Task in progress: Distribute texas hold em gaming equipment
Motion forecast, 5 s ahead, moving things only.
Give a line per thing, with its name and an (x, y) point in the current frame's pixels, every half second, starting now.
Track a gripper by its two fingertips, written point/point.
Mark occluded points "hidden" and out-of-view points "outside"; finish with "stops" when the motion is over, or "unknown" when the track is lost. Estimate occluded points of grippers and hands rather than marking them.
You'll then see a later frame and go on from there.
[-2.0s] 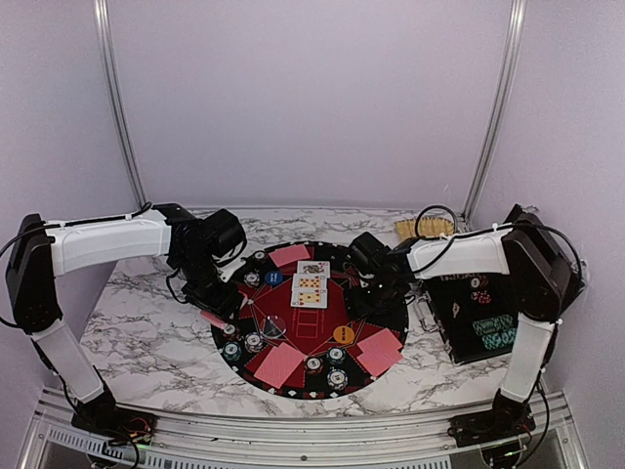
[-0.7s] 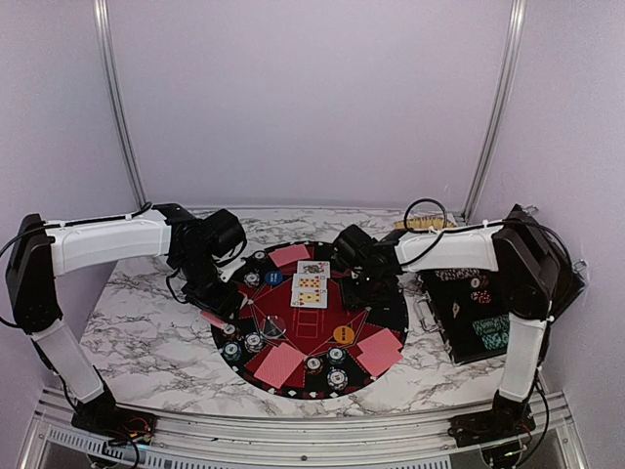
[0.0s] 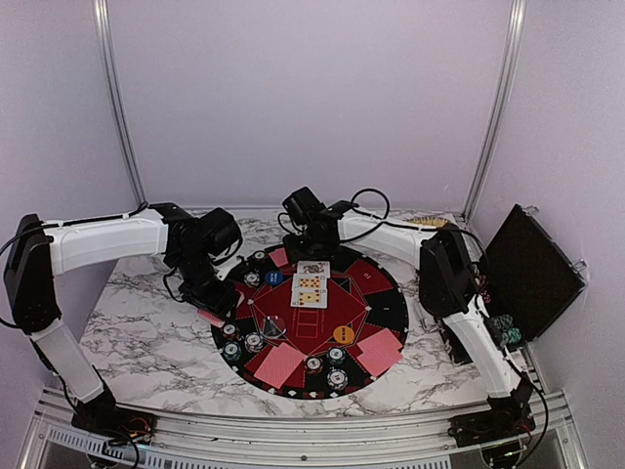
deck of red-backed cards: (221, 308) (219, 308) (219, 308) (219, 308) (225, 309) (239, 312) (246, 314) stops
left gripper: (212, 307)/(230, 317) (210, 307)/(228, 317) (210, 307)/(228, 317) (210, 307)/(229, 317) (216, 308)/(235, 318) (229, 311)/(248, 323) (236, 312)/(255, 324) stops
right gripper: (291, 262)/(305, 260) (285, 265)/(299, 263) (281, 265)/(297, 264) (282, 254)/(297, 256) (287, 242)/(296, 255) (290, 266)/(293, 288) (281, 281)/(284, 306) (269, 289)/(274, 311) (264, 294)/(270, 311) (264, 295)/(268, 308) (265, 294)/(268, 304)

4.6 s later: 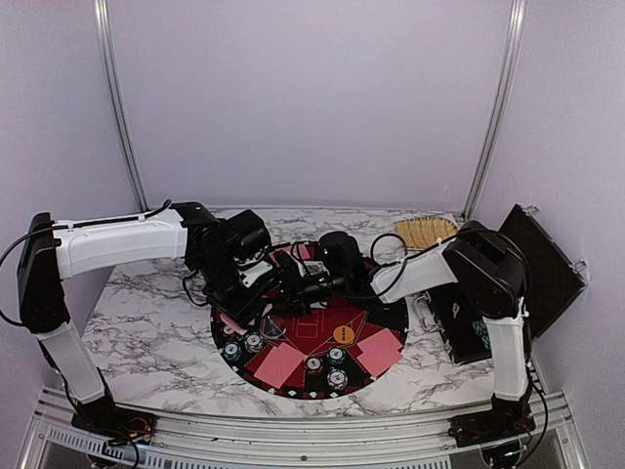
deck of red-backed cards: (245, 314) (244, 313) (244, 313) (243, 312) (242, 312) (242, 312) (237, 311) (234, 312) stops
red-backed playing card: hidden hidden (255, 301) (255, 301) (258, 299) (267, 293) (295, 287) (312, 290) (312, 296) (308, 302) (307, 305)
left gripper: (235, 312)/(254, 324) (235, 311)/(253, 324) (235, 311)/(253, 324) (234, 310)/(253, 324) (234, 310)/(252, 323) (233, 310)/(252, 322) (227, 310)/(245, 321) (224, 310)/(242, 321) stops
right gripper: (264, 295)/(268, 307) (266, 294)/(269, 303) (268, 293)/(270, 299) (269, 293)/(271, 297) (273, 293)/(275, 297) (283, 290)/(285, 294) (312, 286)/(314, 290) (326, 291)/(328, 295) (323, 297)/(325, 301) (319, 302)/(321, 306) (318, 304)/(320, 308)

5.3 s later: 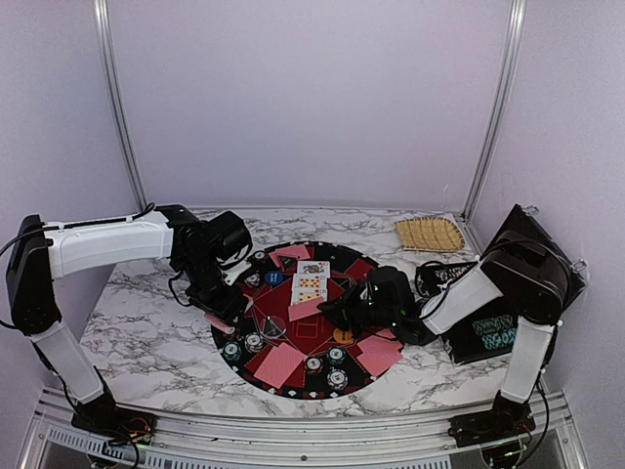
right gripper: (317, 305)/(319, 309) (317, 308)/(320, 312) (317, 311)/(321, 316) (315, 315)/(323, 325) (315, 309)/(324, 323) (287, 300)/(297, 318) (266, 293)/(275, 314) (263, 294)/(269, 310) (261, 294)/(266, 306) (267, 293)/(270, 301) (268, 287)/(271, 293)

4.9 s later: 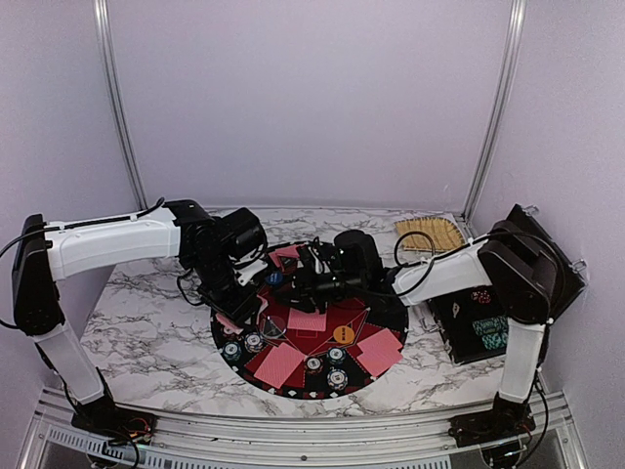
deck of red-backed cards: (239, 313) (212, 302) (191, 294) (183, 295) (186, 297) (194, 296) (218, 284) (258, 283) (325, 301) (330, 303) (331, 301)
red-backed playing card: (250, 308) (242, 314) stops
left gripper: (229, 311)/(248, 323) (201, 301)/(224, 310) (177, 294)/(207, 299) (168, 295)/(201, 299) (170, 297)/(202, 302) (178, 296)/(209, 301) (203, 283)/(235, 289) (243, 281)/(275, 288) (309, 297)/(340, 306) (314, 299)/(346, 308) (315, 297)/(347, 306)
right gripper: (270, 292)/(273, 297) (261, 272)/(266, 282) (246, 302)/(255, 312) (244, 324)/(258, 334) (244, 318)/(261, 329) (248, 302)/(267, 315) (297, 271)/(308, 286) (338, 252)/(343, 269) (364, 259)/(368, 274) (352, 272)/(356, 284) (344, 283)/(347, 292)

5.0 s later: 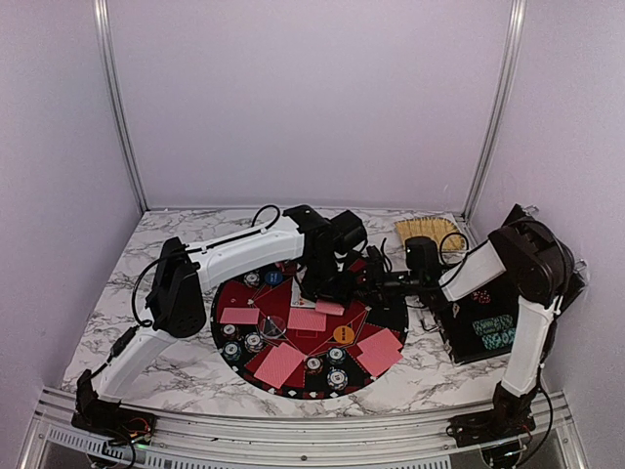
left gripper: (315, 297)/(347, 306) (314, 290)/(345, 299) (265, 291)/(286, 295) (232, 292)/(245, 296) (226, 296)/(235, 305) (220, 299)/(225, 313) (219, 303)/(220, 318) (224, 306)/(218, 319) (228, 309)/(217, 321) (230, 311)/(219, 321) (232, 313)/(225, 319)
right gripper: (344, 283)/(347, 292) (341, 276)/(344, 282) (356, 273)/(359, 278) (368, 270)/(373, 275) (374, 266)/(384, 274) (380, 263)/(396, 273) (383, 261)/(400, 273) stops

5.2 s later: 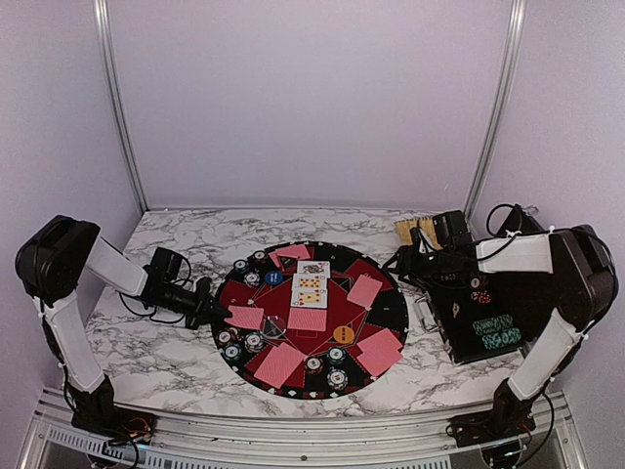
red-backed playing card: (244, 317) (243, 302) (256, 292) (292, 307) (306, 317) (311, 324) (309, 330) stops
left gripper: (232, 314)/(228, 318) (233, 297)/(229, 300) (245, 286)/(241, 289) (282, 299)/(279, 303) (298, 308)/(294, 312) (305, 314)/(298, 320) (307, 318)/(293, 325) (304, 318)/(286, 329) (305, 306)/(288, 316) (261, 283)/(256, 294) (221, 314)/(223, 326)

